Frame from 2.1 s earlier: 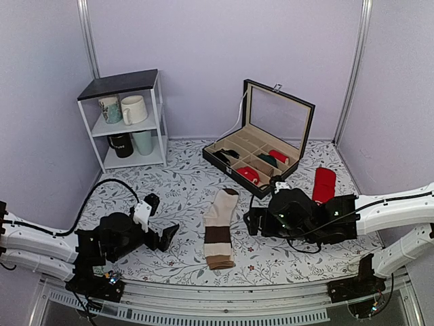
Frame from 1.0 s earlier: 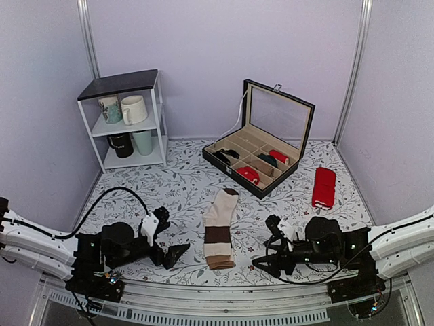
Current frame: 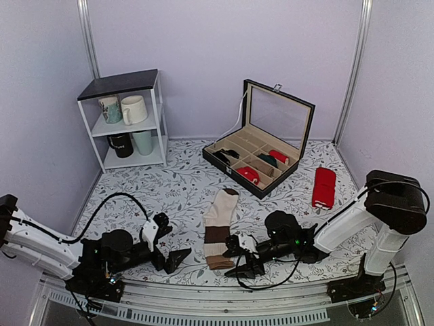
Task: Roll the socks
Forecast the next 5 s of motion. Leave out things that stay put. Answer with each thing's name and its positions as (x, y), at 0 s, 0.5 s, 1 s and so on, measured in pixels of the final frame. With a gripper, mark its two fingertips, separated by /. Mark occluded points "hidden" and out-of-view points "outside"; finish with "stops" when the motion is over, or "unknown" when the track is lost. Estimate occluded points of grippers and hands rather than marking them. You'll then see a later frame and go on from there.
robot's left gripper: (172, 229)/(191, 251) (173, 232)/(191, 253) (174, 232)/(192, 253) (185, 240)/(197, 264) (201, 253)/(207, 274) (214, 256)/(219, 275) (214, 255)/(220, 273) (219, 263)/(220, 268) stops
robot's right gripper: (226, 274)/(223, 256) (223, 275)/(221, 258) (222, 266)/(222, 261) (217, 265)/(217, 265) (222, 264)/(222, 264) (223, 265)/(223, 265) (223, 266)/(223, 266) (225, 267)/(225, 267) (226, 262)/(231, 257) (233, 277)/(232, 262) (227, 273)/(227, 261)

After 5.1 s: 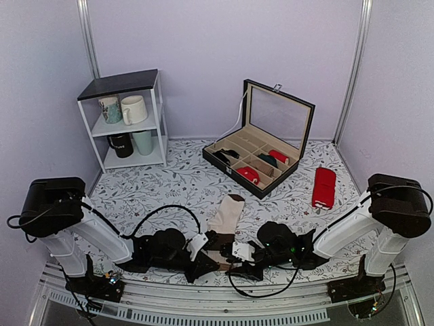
robot's left gripper: (218, 266)/(218, 266) (215, 262)/(219, 268) (207, 258)/(213, 281) (216, 264)/(219, 283) (220, 260)/(222, 274) (219, 259)/(221, 273) (222, 263)/(223, 271) (222, 267)/(222, 267) (221, 270)/(221, 270) (224, 272)/(224, 272) (224, 272)/(224, 272)
robot's right gripper: (226, 273)/(226, 262) (224, 267)/(224, 266) (230, 264)/(230, 264) (231, 266)/(231, 266) (231, 267)/(232, 267) (231, 268)/(232, 268) (232, 269)/(232, 269) (231, 269)/(232, 268) (247, 269)/(249, 259) (232, 274)/(232, 261) (233, 272)/(234, 262)

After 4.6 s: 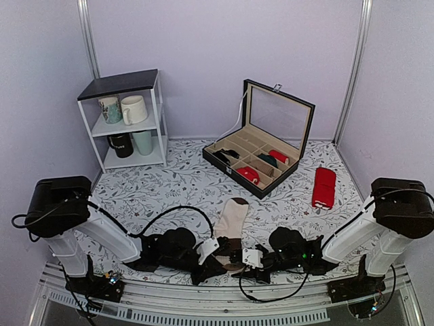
robot's left gripper: (224, 272)/(224, 272) (224, 272)/(224, 272) (205, 252)/(214, 281) (210, 258)/(213, 281) (217, 264)/(219, 278) (217, 273)/(218, 274) (217, 272)/(217, 272) (224, 274)/(224, 274) (225, 274)/(225, 275) (222, 269)/(224, 279) (204, 250)/(212, 281)
robot's right gripper: (232, 275)/(232, 264) (234, 267)/(234, 264) (231, 267)/(231, 266) (229, 273)/(229, 273) (229, 274)/(229, 273) (229, 274)/(229, 274) (238, 273)/(241, 267) (241, 272)/(243, 259) (236, 277)/(237, 267) (232, 270)/(232, 269) (233, 274)/(233, 273)

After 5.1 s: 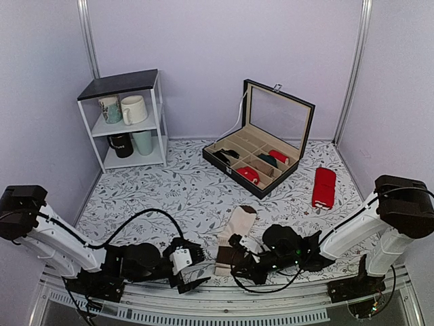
robot's left gripper: (200, 246)/(209, 278) (212, 256)/(216, 276) (218, 270)/(219, 287) (217, 269)/(219, 285) (219, 272)/(219, 278) (218, 262)/(220, 285) (221, 265)/(222, 278) (220, 273)/(221, 274) (221, 273)/(221, 274) (224, 275)/(224, 275) (225, 275)/(225, 276)
robot's right gripper: (233, 274)/(234, 274) (232, 277)/(233, 276) (233, 277)/(233, 276) (233, 277)/(233, 276) (233, 277)/(233, 277) (232, 277)/(233, 277) (232, 278)/(232, 277) (231, 278)/(233, 276) (244, 278)/(246, 265) (238, 280)/(239, 266) (237, 276)/(238, 271)

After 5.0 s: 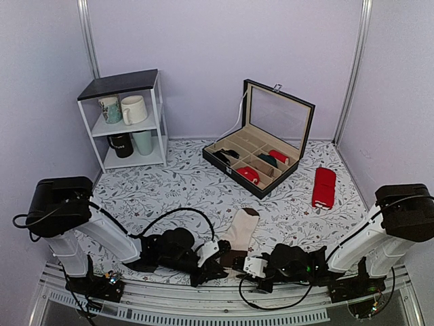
cream and brown striped socks: (237, 243) (240, 246) (242, 248) (242, 250) (245, 249) (247, 247) (248, 246) (248, 246) (246, 247) stops
robot's left gripper: (225, 275)/(225, 276) (210, 256)/(214, 270) (216, 263)/(218, 280) (223, 271)/(223, 286) (225, 279)/(225, 279) (230, 274)/(230, 274) (230, 275)/(230, 275) (230, 275)/(230, 276) (216, 268)/(218, 278) (221, 264)/(221, 277) (227, 267)/(226, 282)
robot's right gripper: (237, 275)/(238, 271) (238, 277)/(239, 275) (239, 283)/(240, 282) (237, 284)/(238, 283) (238, 283)/(239, 282) (253, 274)/(257, 265) (244, 286)/(247, 270) (241, 284)/(244, 270) (239, 275)/(240, 274) (240, 276)/(240, 275) (237, 279)/(237, 278)

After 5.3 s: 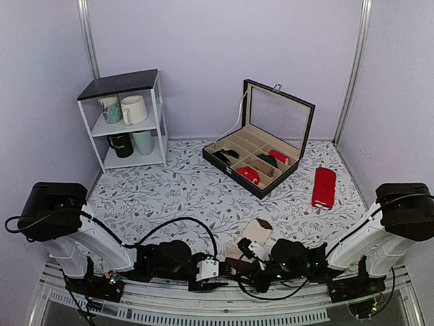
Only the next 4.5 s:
cream and brown striped socks: (245, 249) (246, 250) (255, 249) (255, 248) (254, 248) (253, 250) stops
robot's left gripper: (227, 268)/(227, 284) (228, 274)/(228, 275) (233, 270)/(234, 271) (234, 270)/(234, 271) (234, 270)/(234, 272) (220, 263)/(221, 278) (229, 262)/(229, 279) (232, 272)/(232, 279) (233, 275)/(234, 276) (232, 274)/(233, 275)
robot's right gripper: (237, 279)/(237, 278) (236, 279)/(236, 278) (248, 278)/(253, 269) (245, 282)/(249, 268) (246, 277)/(247, 274) (247, 275)/(248, 274) (243, 282)/(244, 281) (242, 282)/(243, 281) (250, 278)/(255, 270) (244, 284)/(249, 267)

